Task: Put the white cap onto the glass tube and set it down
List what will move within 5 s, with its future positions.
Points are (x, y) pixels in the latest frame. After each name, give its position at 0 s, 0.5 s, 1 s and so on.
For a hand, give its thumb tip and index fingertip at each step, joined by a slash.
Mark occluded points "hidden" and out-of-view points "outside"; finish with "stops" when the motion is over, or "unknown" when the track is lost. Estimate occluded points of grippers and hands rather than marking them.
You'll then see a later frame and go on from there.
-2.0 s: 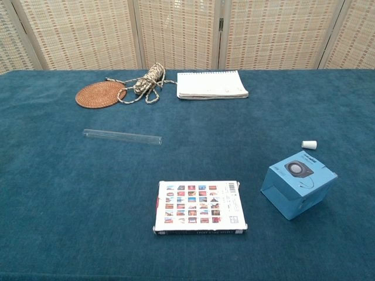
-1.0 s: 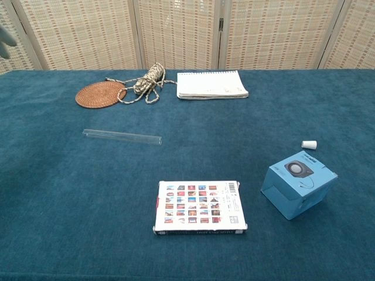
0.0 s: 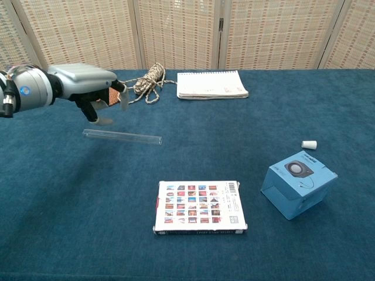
clear glass tube: (122, 137) (122, 137) (122, 137) (122, 137) (121, 137) (121, 133) (120, 122) (114, 109) (114, 114) (113, 119) (113, 122)
left hand: (112, 121)/(125, 108) (122, 133)/(129, 122) (126, 141)/(131, 131) (126, 143)/(130, 134) (125, 141)/(128, 135) (125, 137)/(128, 130) (122, 125)/(126, 117) (115, 113)/(119, 104) (114, 117)/(118, 108) (114, 122)/(118, 114) (114, 126)/(117, 117)
right hand: outside outside outside outside outside outside outside outside (374, 117)/(359, 119) (356, 132)/(326, 142) (339, 132)/(314, 143)

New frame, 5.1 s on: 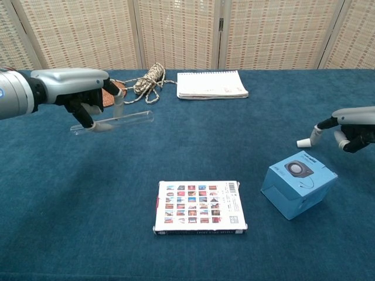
clear glass tube: (112, 123) (113, 125) (113, 124) (113, 124) (114, 125) (114, 127) (113, 130) (112, 131) (112, 132) (111, 125) (118, 115)
white cap: (304, 143) (297, 140) (296, 140) (296, 140) (296, 140) (296, 140) (296, 140) (297, 140) (297, 140) (296, 132) (290, 93)
left hand: (114, 127)/(117, 118) (113, 129)/(118, 120) (113, 128)/(118, 120) (113, 128)/(118, 119) (115, 129)/(120, 120) (115, 131)/(119, 122) (114, 134)/(118, 125) (113, 135)/(117, 126) (113, 136)/(118, 127) (112, 129)/(116, 120) (118, 119)/(122, 109)
right hand: (336, 132)/(312, 143) (329, 125)/(302, 137) (335, 117)/(309, 120) (349, 110)/(324, 91) (337, 121)/(320, 95) (312, 134)/(303, 121) (302, 142)/(295, 130) (298, 143)/(294, 134) (298, 143)/(294, 136) (297, 134)/(294, 127) (292, 94)/(288, 87)

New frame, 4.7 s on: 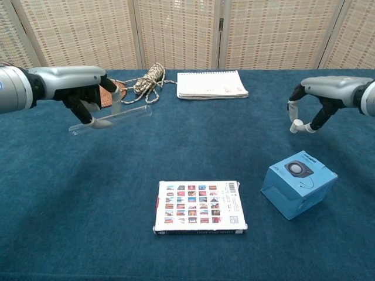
clear glass tube: (111, 120) (122, 112) (152, 102) (167, 100) (169, 99) (169, 100) (172, 102) (173, 105) (173, 107) (166, 108) (153, 116)
white cap: (296, 126) (286, 71) (258, 43) (238, 50) (225, 58) (220, 60) (215, 61) (212, 65) (210, 67) (211, 84) (202, 108)
left hand: (112, 124)/(115, 114) (122, 115)/(126, 106) (152, 106)/(154, 98) (166, 104)/(169, 95) (168, 103)/(171, 94) (169, 104)/(171, 96) (171, 107)/(173, 97) (173, 108)/(175, 99) (175, 109)/(176, 100) (168, 111)/(170, 102) (156, 119)/(158, 110)
right hand: (296, 128)/(294, 121) (288, 71)/(285, 64) (261, 44)/(258, 35) (241, 51)/(237, 41) (228, 59)/(224, 49) (223, 61)/(219, 51) (219, 63)/(214, 53) (216, 67)/(211, 57) (210, 71)/(207, 61) (215, 83)/(201, 58) (236, 83)/(216, 49)

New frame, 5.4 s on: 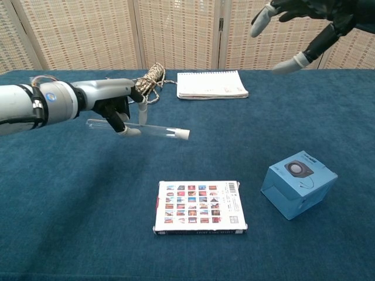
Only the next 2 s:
clear glass tube: (134, 128) (143, 138) (147, 142) stops
white cap: (182, 134) (189, 147) stops
left hand: (140, 133)/(142, 125) (150, 142)/(151, 134) (150, 139)/(155, 130) (101, 109)/(110, 96) outside
right hand: (274, 70)/(253, 36) (297, 73)/(279, 41) (310, 75)/(290, 42) (351, 75)/(339, 42) outside

